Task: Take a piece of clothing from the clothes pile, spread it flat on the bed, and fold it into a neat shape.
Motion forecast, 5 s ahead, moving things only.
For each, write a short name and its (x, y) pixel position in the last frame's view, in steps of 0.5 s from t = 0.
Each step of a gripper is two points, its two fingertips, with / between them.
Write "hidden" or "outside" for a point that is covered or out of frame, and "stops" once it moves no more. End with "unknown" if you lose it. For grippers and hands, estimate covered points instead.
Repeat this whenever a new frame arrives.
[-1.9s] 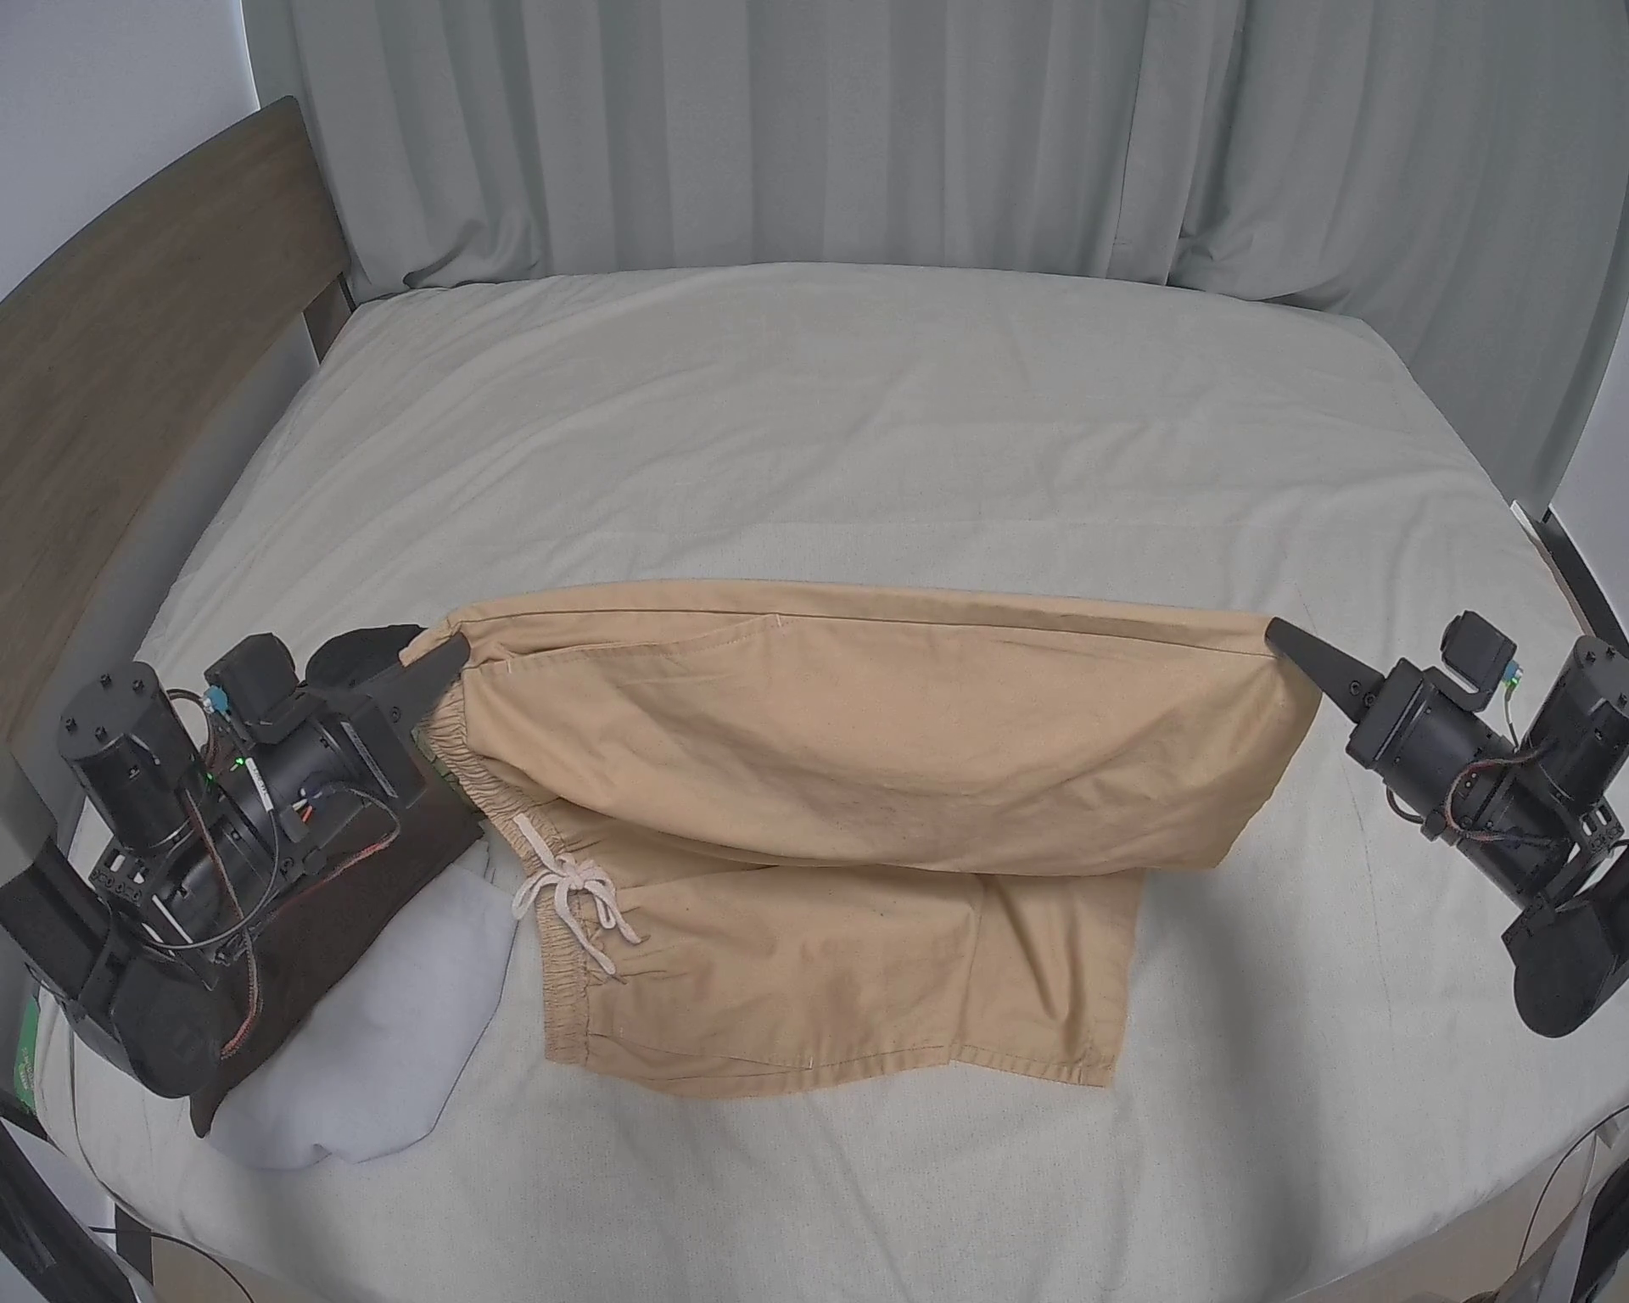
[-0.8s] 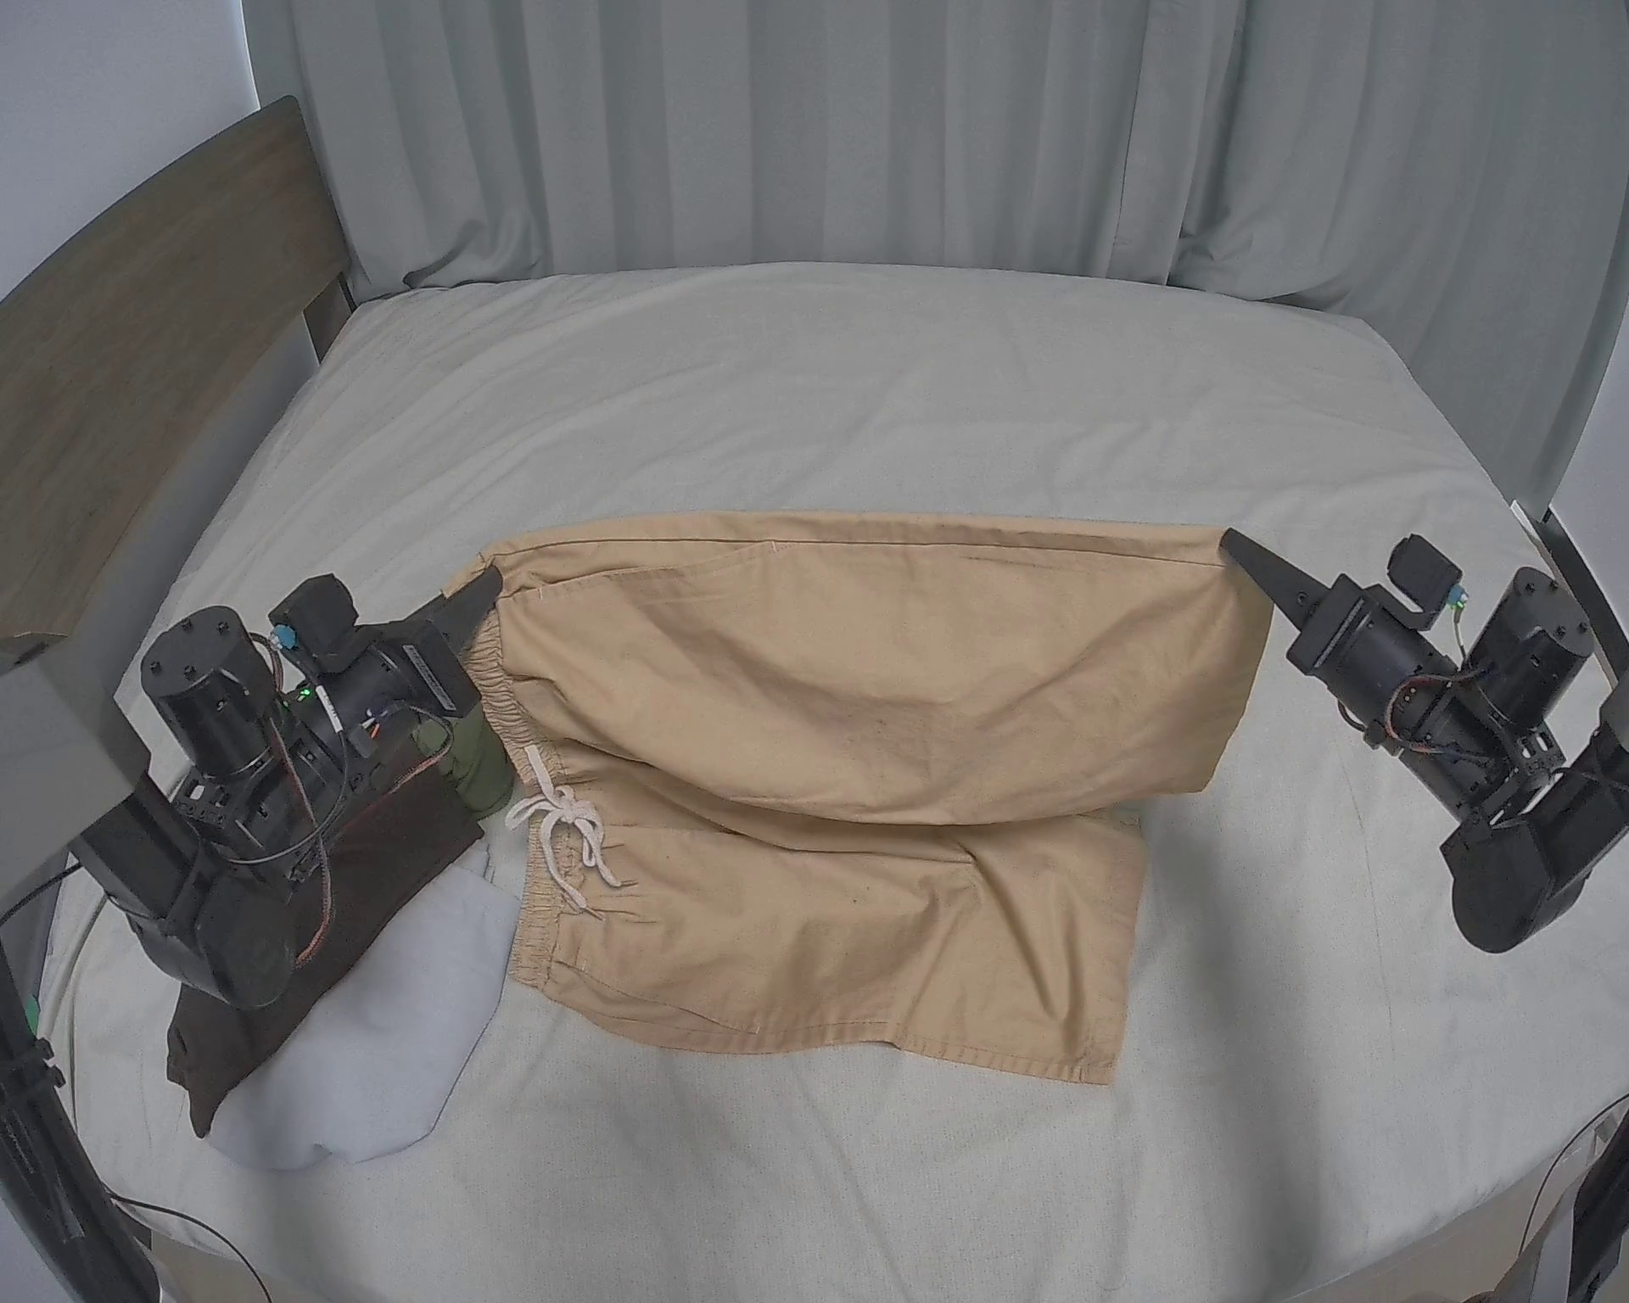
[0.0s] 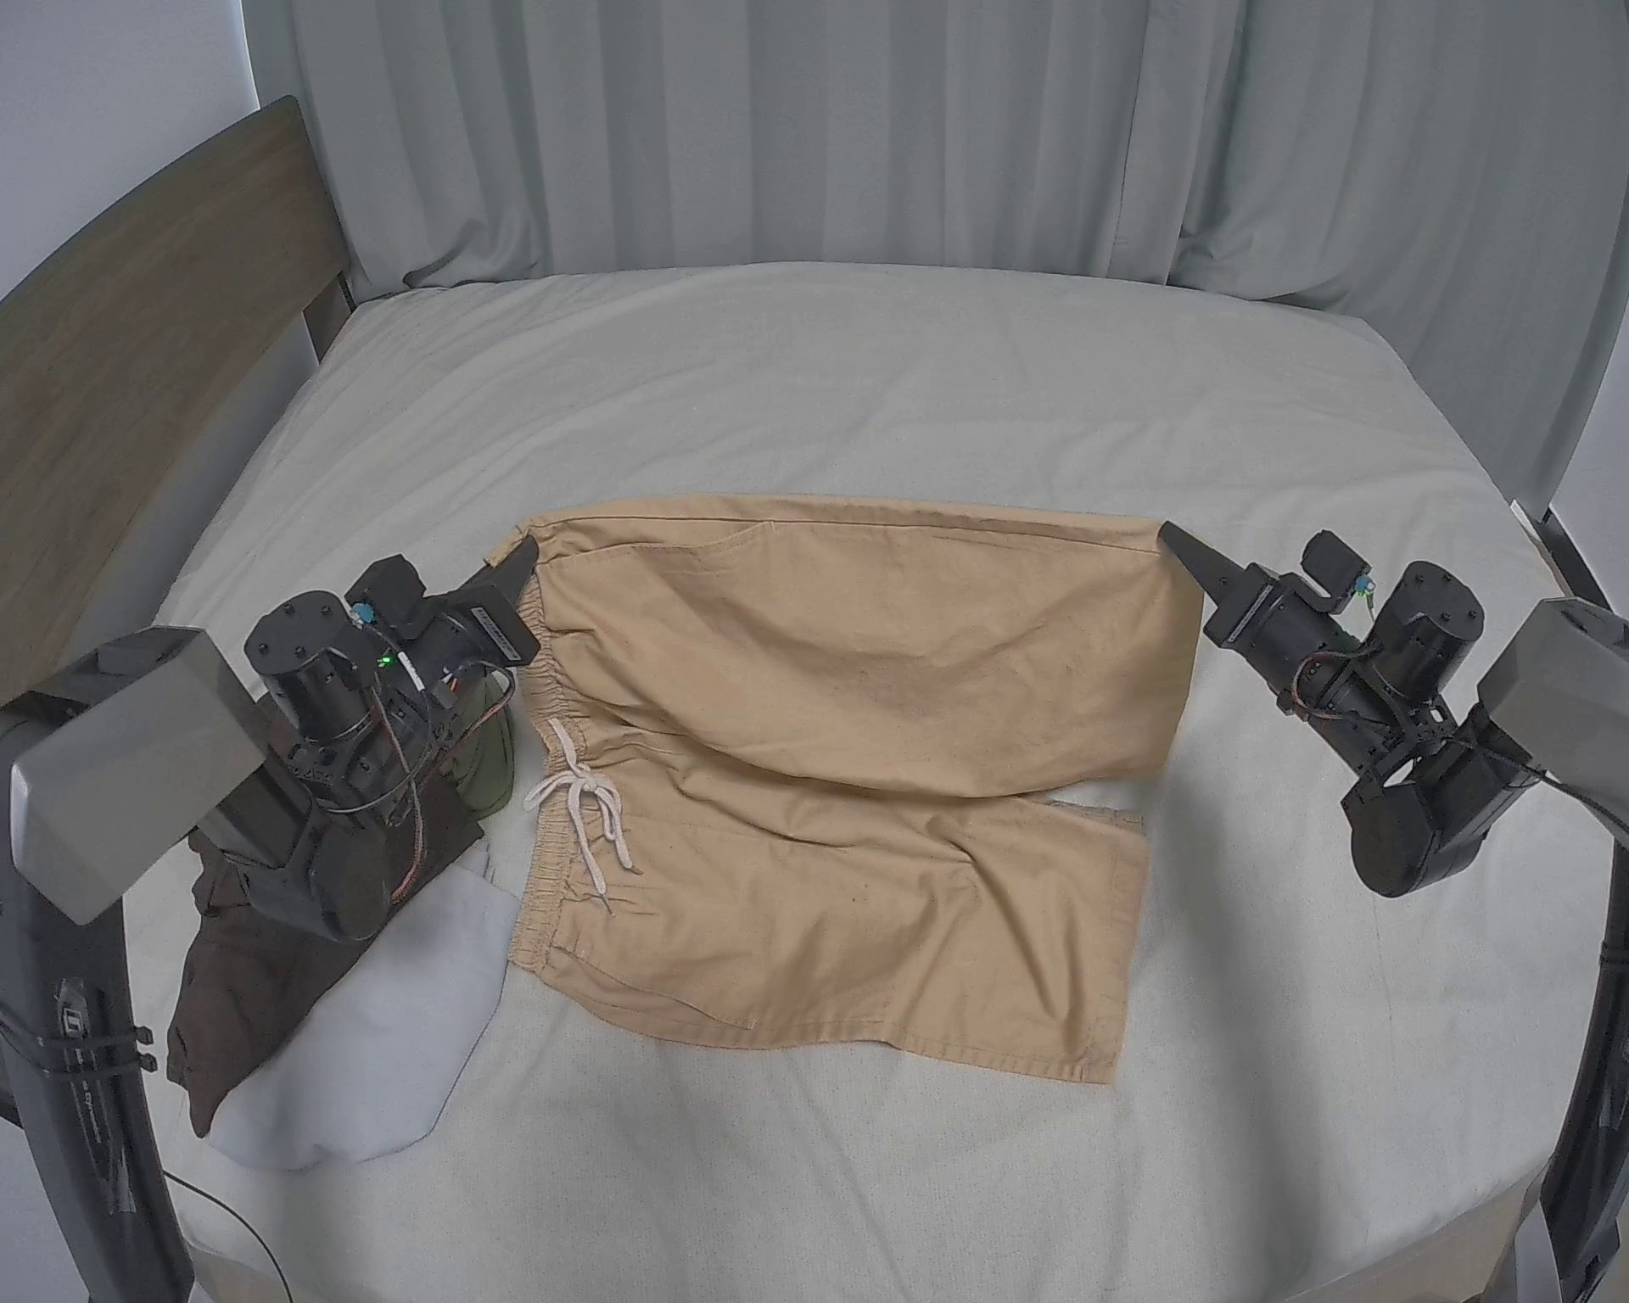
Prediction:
tan drawstring shorts: (850, 766) (845, 771) (843, 773) (838, 774) (835, 774) (831, 782) (826, 816) stops
robot's left gripper: (528, 551)/(533, 550) (546, 547)/(551, 545) (547, 551)/(551, 550) (537, 553)/(541, 552) (533, 555)/(538, 553) (506, 567)/(567, 536) (503, 615)/(577, 577) (475, 716)/(553, 678) (453, 767)/(525, 767) (435, 796)/(517, 880) (460, 864)/(539, 948)
robot's right gripper: (1168, 526)/(1171, 527) (1147, 538)/(1150, 539) (1138, 535)/(1141, 536) (1125, 522)/(1128, 524) (1120, 526)/(1124, 528) (1104, 495)/(1141, 509) (1092, 543)/(1150, 566) (1107, 613)/(1170, 628) (1148, 713)/(1215, 716) (1132, 721)/(1193, 738) (1119, 778)/(1184, 794)

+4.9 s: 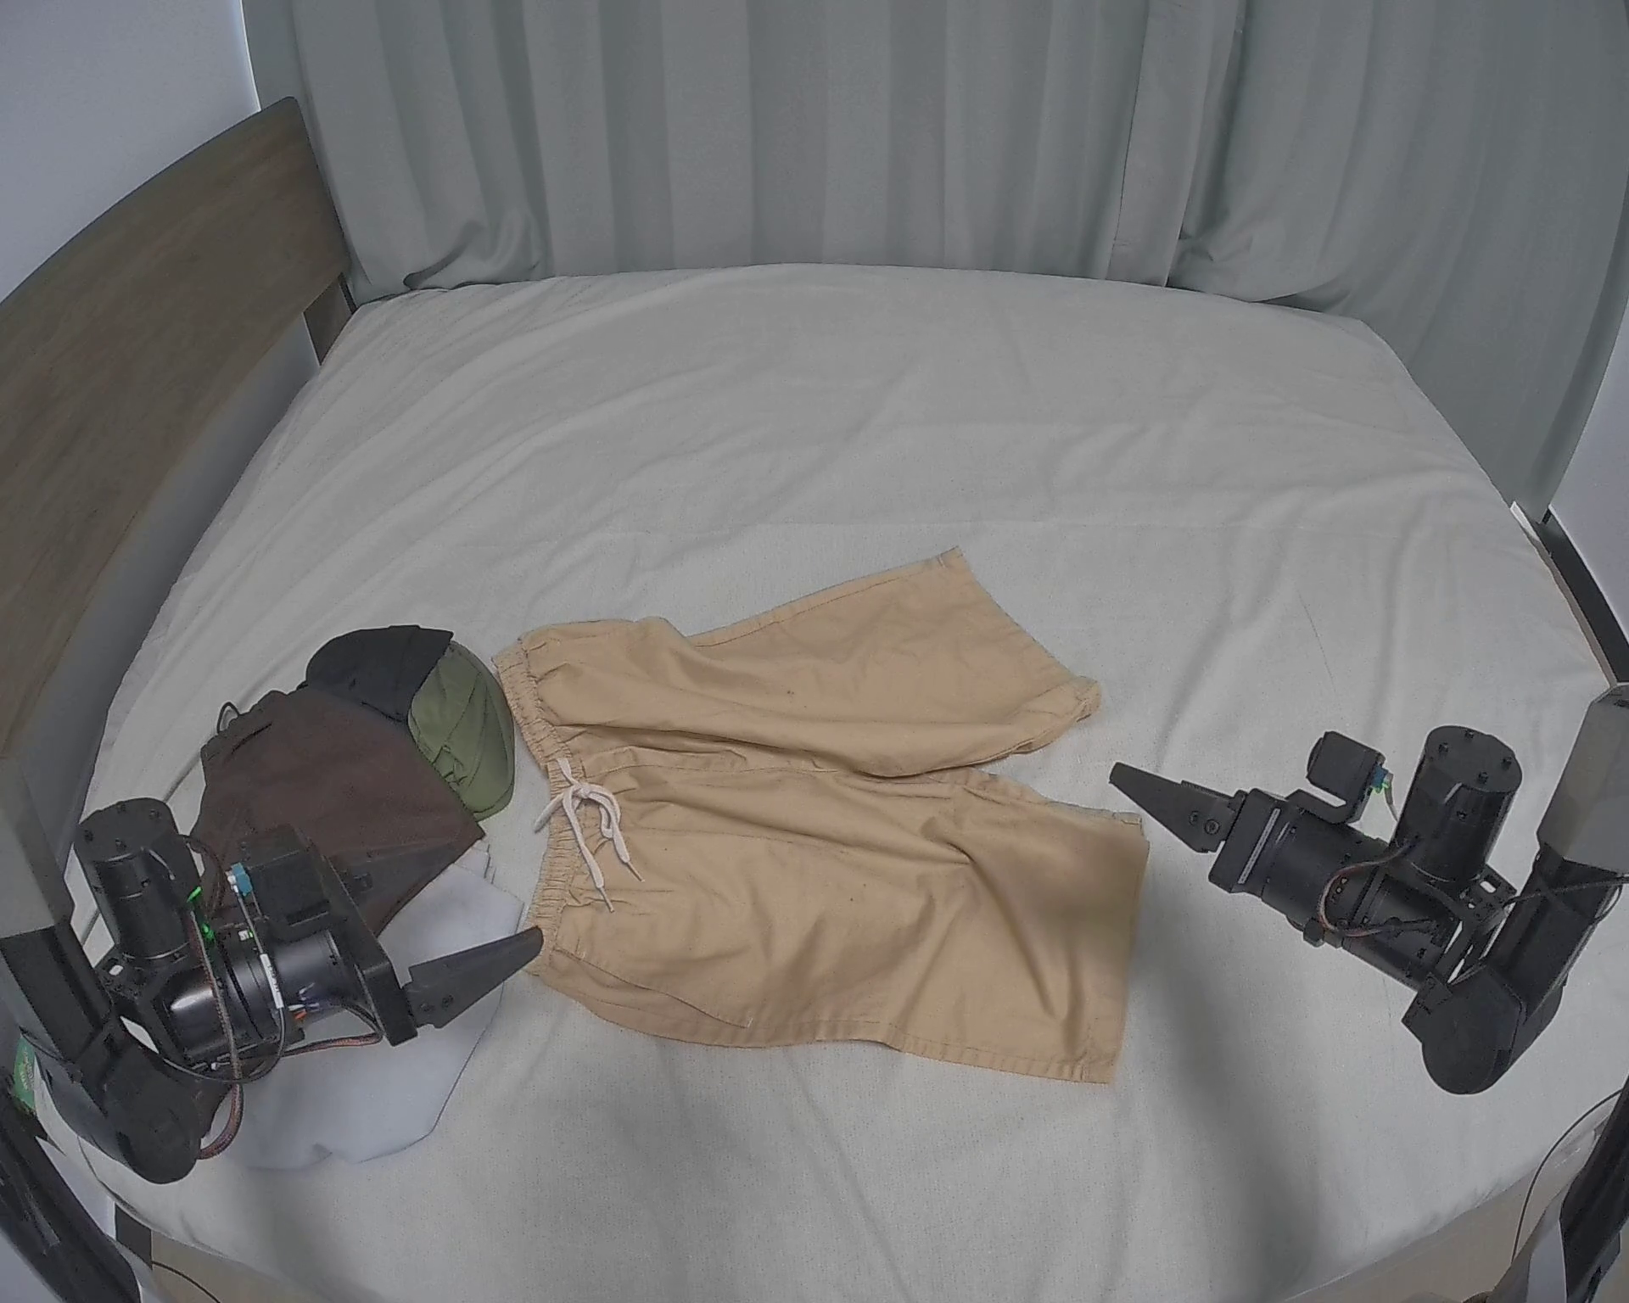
robot's left gripper: (457, 851)/(536, 938) (472, 903)/(549, 978) (473, 941)/(549, 997) (475, 954)/(553, 967) (493, 954)/(565, 947) (502, 958)/(574, 944) (519, 959)/(592, 941) (540, 942)/(556, 938) (546, 943)/(551, 941) (522, 957)/(594, 938) (552, 954)/(569, 950)
robot's right gripper: (1119, 767)/(1183, 783) (1129, 798)/(1194, 818) (1124, 815)/(1190, 835) (1123, 818)/(1189, 837) (1122, 818)/(1188, 838) (1120, 819)/(1186, 838) (1121, 818)/(1187, 838) (1121, 819)/(1187, 838) (1117, 842)/(1185, 860) (1116, 846)/(1183, 864) (1117, 856)/(1184, 873)

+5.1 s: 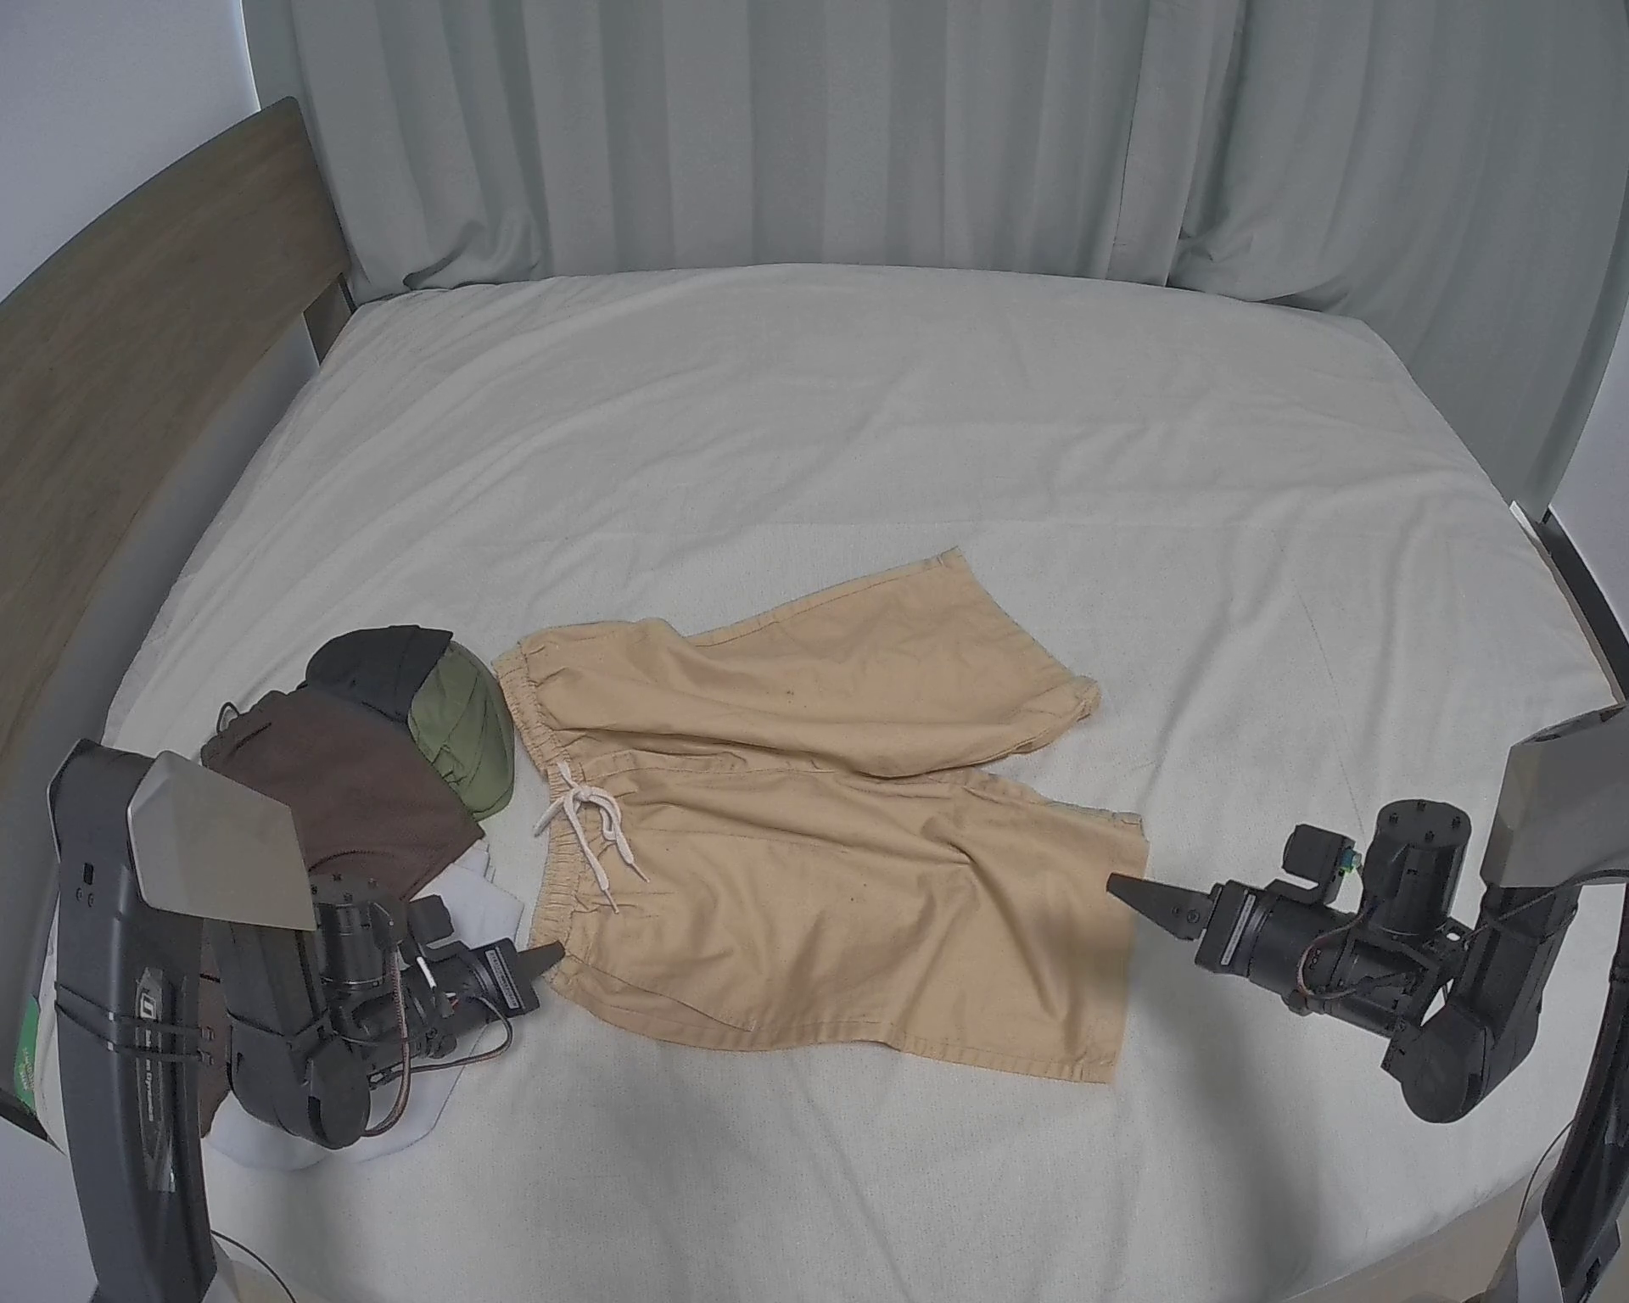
tan drawstring shorts: (830, 822) (830, 822) (830, 822) (830, 822) (830, 825) (830, 840) (830, 855) (833, 875) (835, 888) stops
robot's left gripper: (558, 953)/(563, 952) (557, 952)/(563, 951) (556, 951)/(562, 950) (554, 950)/(560, 949) (554, 950)/(560, 948) (554, 962)/(560, 960) (550, 1028)/(556, 1028) (538, 1087)/(544, 1089) (535, 1115)/(541, 1116) (521, 1103)/(557, 1110) (510, 1088)/(587, 1105)
robot's right gripper: (1114, 875)/(1182, 890) (1073, 973)/(1148, 980) (1057, 1022)/(1134, 1027) (1036, 1051)/(1113, 1057) (1068, 1055)/(1078, 1056) (1088, 1051)/(1093, 1051) (1126, 1072)/(1130, 1072) (1138, 1091)/(1143, 1090) (1148, 1101)/(1152, 1101) (1141, 1100)/(1159, 1097) (1113, 1093)/(1192, 1079)

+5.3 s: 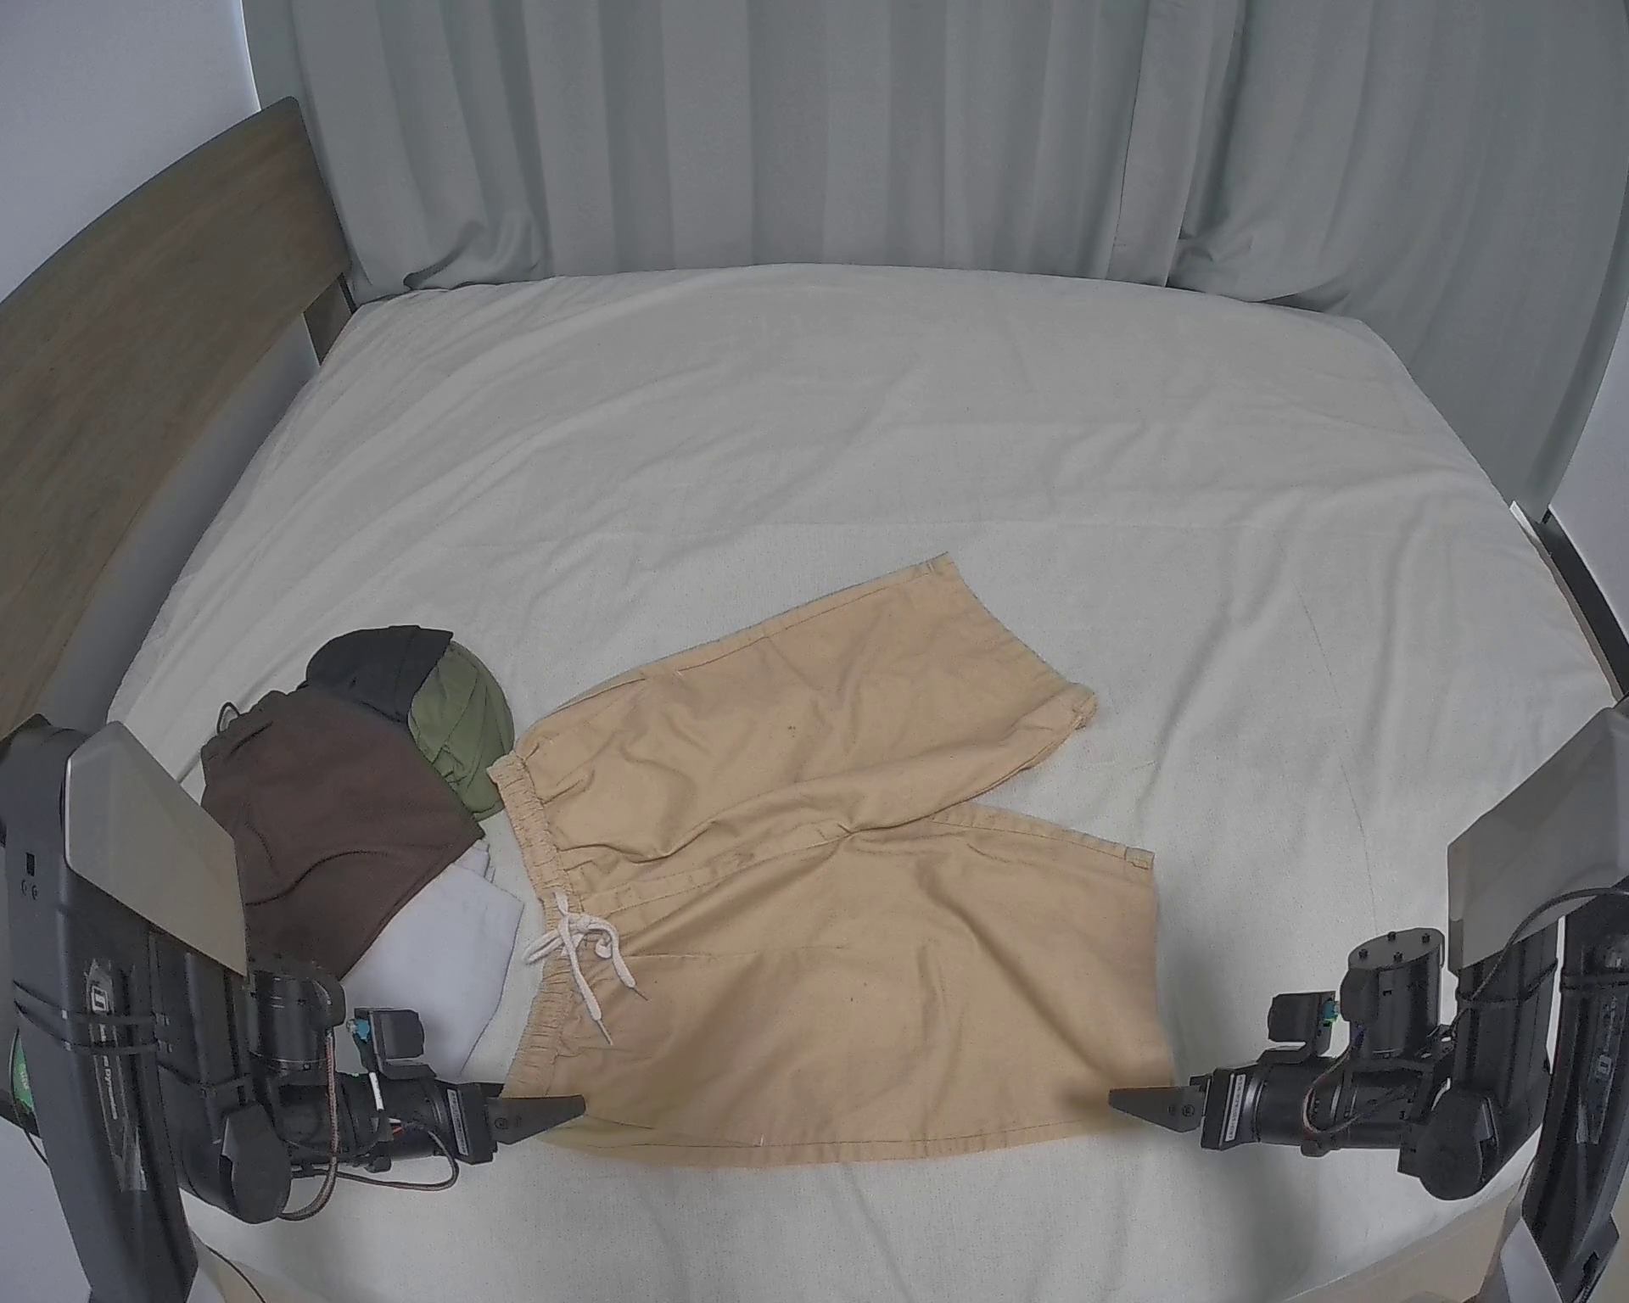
robot's left gripper: (510, 1093)/(582, 1108) (544, 1103)/(550, 1104) (546, 1105)/(552, 1106) (546, 1105)/(552, 1107) (547, 1114)/(553, 1116) (540, 1143)/(545, 1144) (533, 1154)/(538, 1156) (537, 1118)/(542, 1121) (538, 1070)/(543, 1073) (536, 1049)/(541, 1051) (537, 1024)/(542, 1026)
robot's right gripper: (1114, 1092)/(1192, 1079) (1110, 1095)/(1189, 1081) (1096, 1110)/(1176, 1093) (1095, 1116)/(1160, 1101) (1130, 1115)/(1135, 1114) (1148, 1116)/(1152, 1114) (1157, 1132)/(1161, 1130) (1151, 1074)/(1155, 1072) (1153, 1048)/(1157, 1046) (1154, 1030)/(1159, 1029) (1155, 987)/(1159, 986)

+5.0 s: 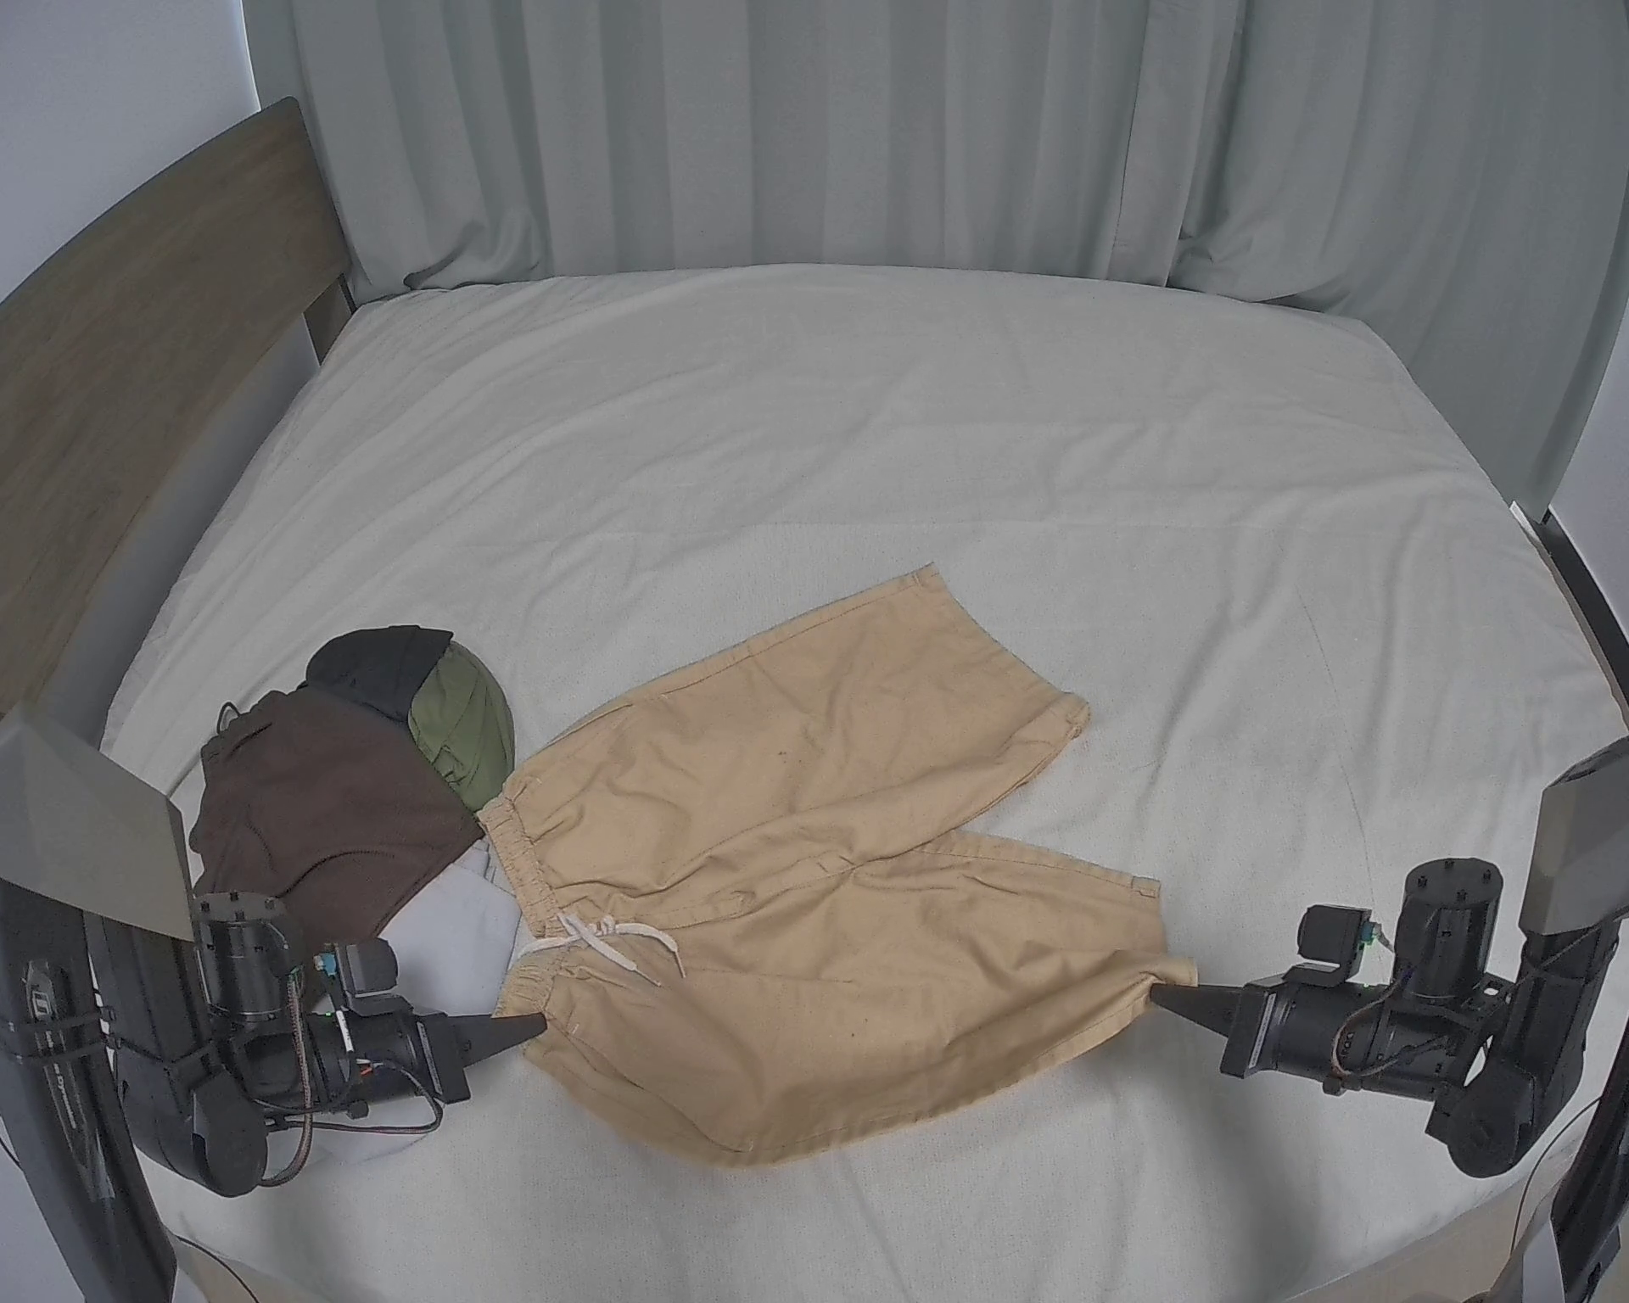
tan drawstring shorts: (817, 883) (809, 863) (810, 851) (814, 837) (826, 811) (831, 786) (827, 772) (823, 764) (817, 760) (808, 759) (799, 759)
robot's left gripper: (537, 1024)/(542, 1026) (534, 991)/(539, 992) (532, 974)/(537, 974) (529, 961)/(533, 960) (523, 934)/(527, 933) (515, 902)/(520, 900) (510, 885)/(515, 884) (499, 865)/(504, 863) (497, 858)/(501, 855) (494, 845)/(498, 842) (485, 832)/(489, 829)
robot's right gripper: (1155, 987)/(1159, 986) (1150, 928)/(1154, 928) (1146, 896)/(1150, 896) (1139, 849)/(1143, 849) (1132, 778)/(1136, 778) (1122, 710)/(1126, 711) (1114, 631)/(1118, 632) (1087, 588)/(1091, 589) (1058, 570)/(1061, 572) (1035, 544)/(1039, 545) (1018, 553)/(1021, 554)

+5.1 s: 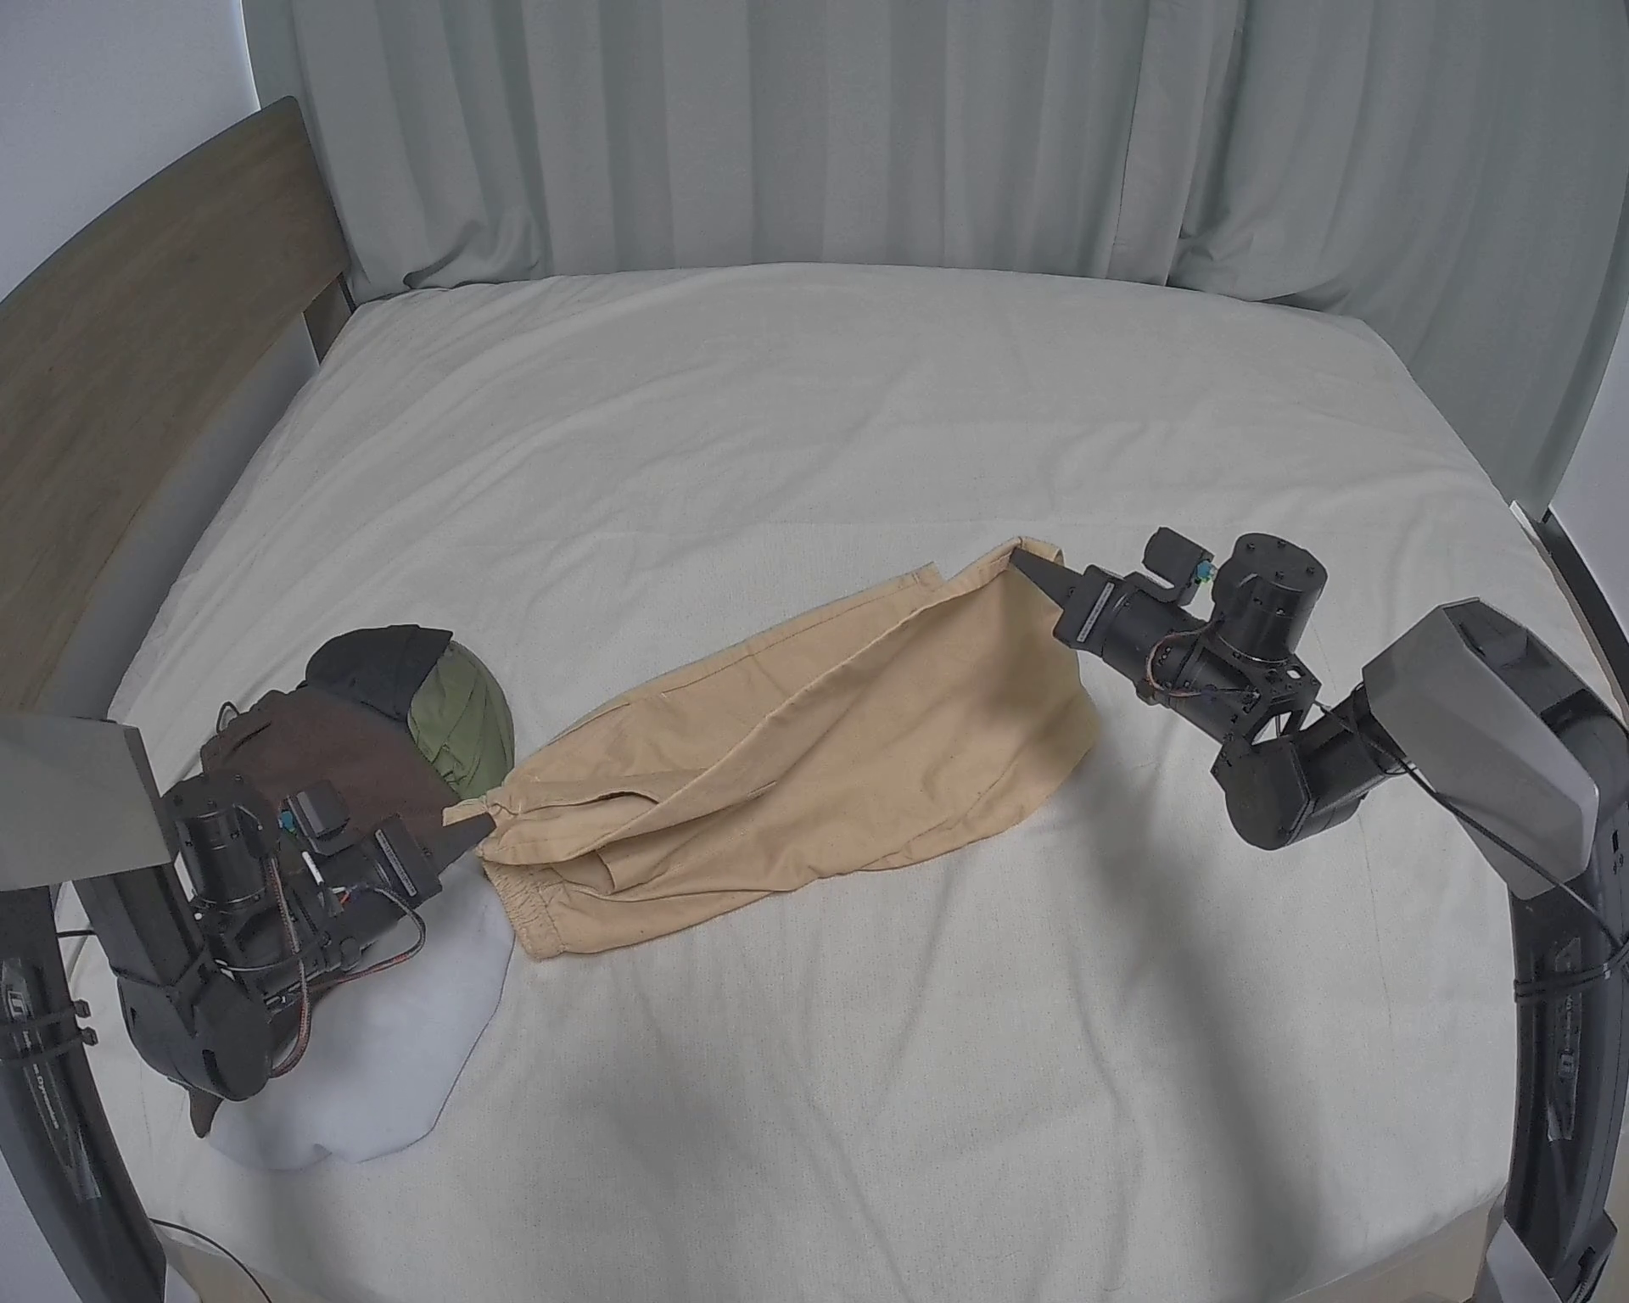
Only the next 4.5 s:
robot's left gripper: (486, 828)/(490, 825) (488, 827)/(492, 824) (487, 823)/(491, 819) (485, 824)/(497, 814) (453, 821)/(493, 755) (450, 797)/(490, 731) (468, 772)/(523, 721) (468, 753)/(540, 727) stops
robot's right gripper: (1020, 551)/(1023, 552) (1012, 545)/(1015, 546) (999, 547)/(1003, 548) (976, 554)/(1000, 560) (952, 565)/(1020, 582) (939, 616)/(1011, 633) (930, 680)/(1007, 697) (938, 725)/(1019, 743) (951, 772)/(1033, 789) (952, 799)/(1035, 817)

